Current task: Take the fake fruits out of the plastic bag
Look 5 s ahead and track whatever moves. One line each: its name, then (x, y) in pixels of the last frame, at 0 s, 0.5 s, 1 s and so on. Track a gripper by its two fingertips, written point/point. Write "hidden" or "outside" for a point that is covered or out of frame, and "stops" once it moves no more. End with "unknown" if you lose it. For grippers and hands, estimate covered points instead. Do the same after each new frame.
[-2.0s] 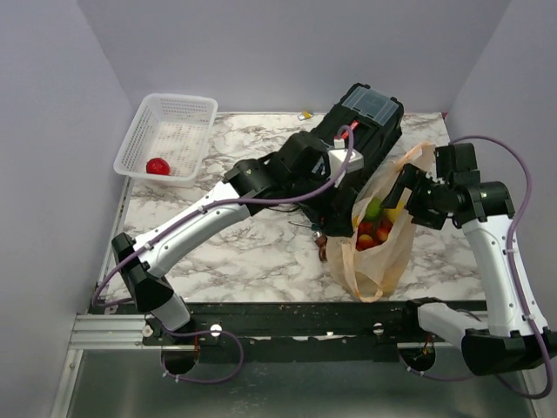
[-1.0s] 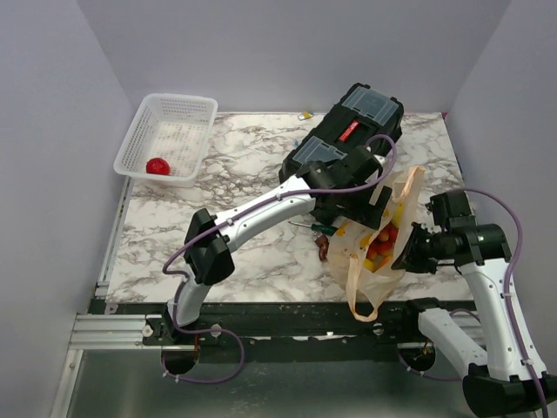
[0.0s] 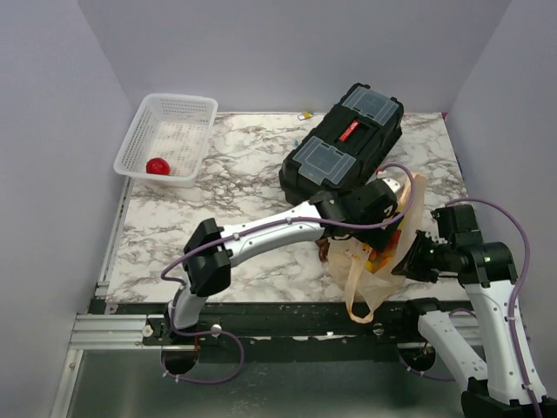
translucent plastic bag: (378, 248) (379, 235) (382, 233) (383, 234) stops
orange mango: (375, 263) (375, 277) (375, 280) (375, 280) hidden hidden hidden hidden hidden hidden hidden
bunch of red lychees: (383, 244) (381, 234) (378, 231) (378, 231) (380, 232) (380, 232) (381, 235) (382, 237) (382, 235) (381, 236) (377, 233)
robot's left gripper: (358, 225)/(384, 242) (335, 187)/(335, 187) (338, 191)/(355, 199) (353, 225)/(363, 238) (379, 223)/(386, 230) (405, 207)/(413, 214) (395, 228)/(401, 233) (375, 247)/(386, 256) (369, 261)/(383, 273) (372, 269)/(389, 281) (367, 270)/(390, 279)
robot's right gripper: (394, 271)/(394, 271) (406, 270)/(406, 270) (412, 262)/(412, 262) (415, 253)/(415, 253) (417, 246)/(417, 246) (410, 248)/(410, 248) (408, 248)/(408, 248) (408, 249)/(408, 249) (409, 251)/(409, 251) stops

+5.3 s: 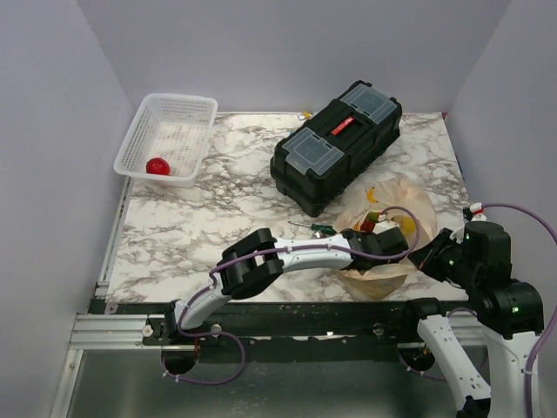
orange mango: hidden hidden (388, 242) (376, 236) (313, 203) (217, 162) (191, 154) (178, 154) (180, 160) stops
robot's left gripper: (365, 270)/(386, 278) (363, 263)/(378, 272) (381, 242)/(397, 252) (383, 238)/(396, 251) (327, 196)/(338, 210) (195, 152)/(213, 149) (169, 139)/(184, 133) (171, 158)/(185, 151) (173, 164)/(186, 156) (170, 163)/(189, 150) (174, 152)/(194, 138)

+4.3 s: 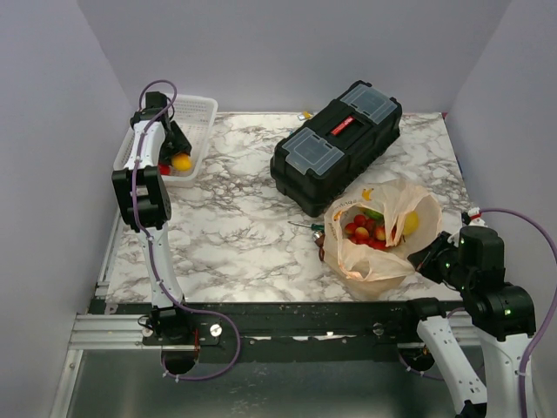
oblong yellow mango: hidden hidden hidden hidden hidden (360, 256) (365, 256) (368, 259) hidden hidden (381, 239)
robot's left gripper: (173, 163)/(186, 155) (167, 157)/(187, 143) (247, 167)/(270, 162) (332, 249)/(349, 267) (362, 250)/(374, 265) (362, 243)/(375, 258) (348, 239)/(362, 258) (345, 241)/(358, 267) (341, 248)/(350, 265) (351, 246)/(361, 262) (362, 245)/(372, 261)
robot's right gripper: (411, 256)/(411, 256) (411, 256)/(411, 256) (413, 256)/(413, 256) (408, 256)/(408, 256) (398, 261)/(398, 261) (398, 260)/(398, 260) stops

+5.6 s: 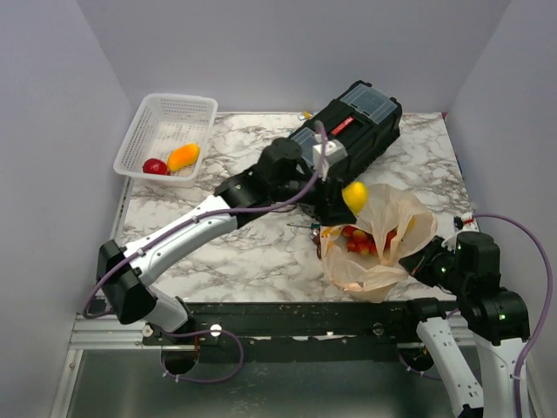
translucent plastic bag: (377, 242) (377, 242) (377, 242) (377, 242) (377, 242) (377, 242) (377, 242) (377, 242) (377, 242) (376, 245) (369, 251)
oblong yellow mango: (352, 199) (262, 163) (194, 142) (182, 138) (175, 134) (174, 130) (175, 125) hidden (175, 127) stops
robot's left gripper: (347, 207)/(357, 219) (250, 159)/(261, 155) (199, 143)/(202, 129) (180, 137)/(178, 122) (174, 137)/(170, 121) (177, 143)/(171, 122) (179, 145)/(175, 122) (211, 135)/(214, 113) (310, 181)/(326, 188) (356, 263)/(365, 282) (341, 288)/(352, 303)
robot's right gripper: (402, 260)/(402, 260) (402, 260)/(402, 260) (402, 260)/(402, 260) (401, 259)/(401, 259) (400, 259)/(400, 259) (401, 259)/(401, 259) (401, 258)/(401, 258) (403, 258)/(403, 258) (405, 257)/(405, 257) (396, 269)/(402, 272) (403, 239)/(416, 248)

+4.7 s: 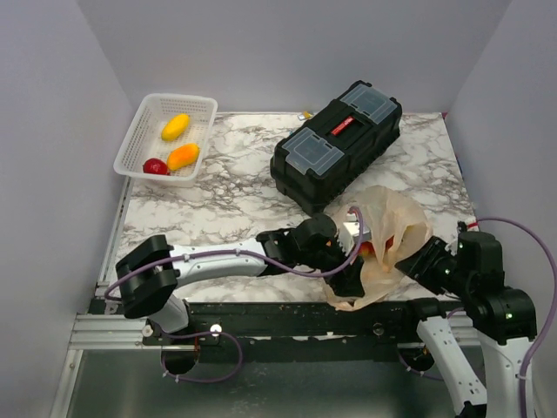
robot's left gripper: (355, 276)/(365, 294) (339, 289)/(350, 304) (344, 283)/(355, 299) (344, 279)/(355, 298) (351, 284)/(361, 303) (350, 286)/(359, 306) (350, 292)/(360, 311) (345, 292)/(355, 312) (353, 280)/(360, 304) (337, 250)/(348, 274) (342, 260)/(353, 283)
robot's right gripper: (398, 263)/(409, 271) (390, 236)/(400, 243) (374, 244)/(377, 247) (389, 251)/(396, 259) (386, 239)/(404, 265) (385, 241)/(407, 265) (371, 221)/(381, 236) (388, 187)/(388, 187) (376, 208)/(396, 226) (360, 225)/(374, 241) (364, 203)/(366, 207)

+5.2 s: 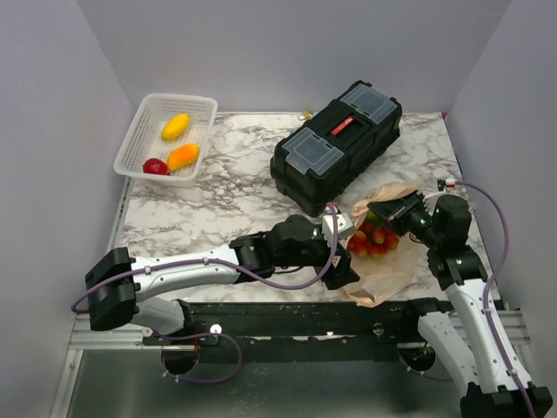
translucent plastic bag: (380, 246) (379, 252) (379, 245) (376, 242) (370, 238) (370, 237) (370, 237) (371, 238) (370, 240) stops
bunch of red lychees: (372, 240) (373, 244) (376, 243) (376, 242) (375, 241) (376, 243) (373, 244) (365, 244) (362, 244) (361, 245) (344, 245)
robot's left gripper: (348, 255)/(360, 278) (369, 251)/(378, 269) (368, 231)/(381, 245) (355, 229)/(369, 243) (353, 224)/(372, 241) (361, 228)/(374, 240) (355, 237)/(363, 246) (360, 241)/(367, 250) (365, 236)/(372, 247) (364, 225)/(372, 234) (347, 220)/(354, 230)
robot's right gripper: (370, 205)/(371, 206) (375, 219)/(376, 220) (378, 217)/(378, 217) (387, 217)/(387, 217) (383, 202)/(383, 202) (385, 202)/(385, 202) (385, 203)/(385, 203) (393, 206)/(393, 206) (394, 207)/(394, 207) (391, 220)/(391, 220) (394, 222)/(394, 222)

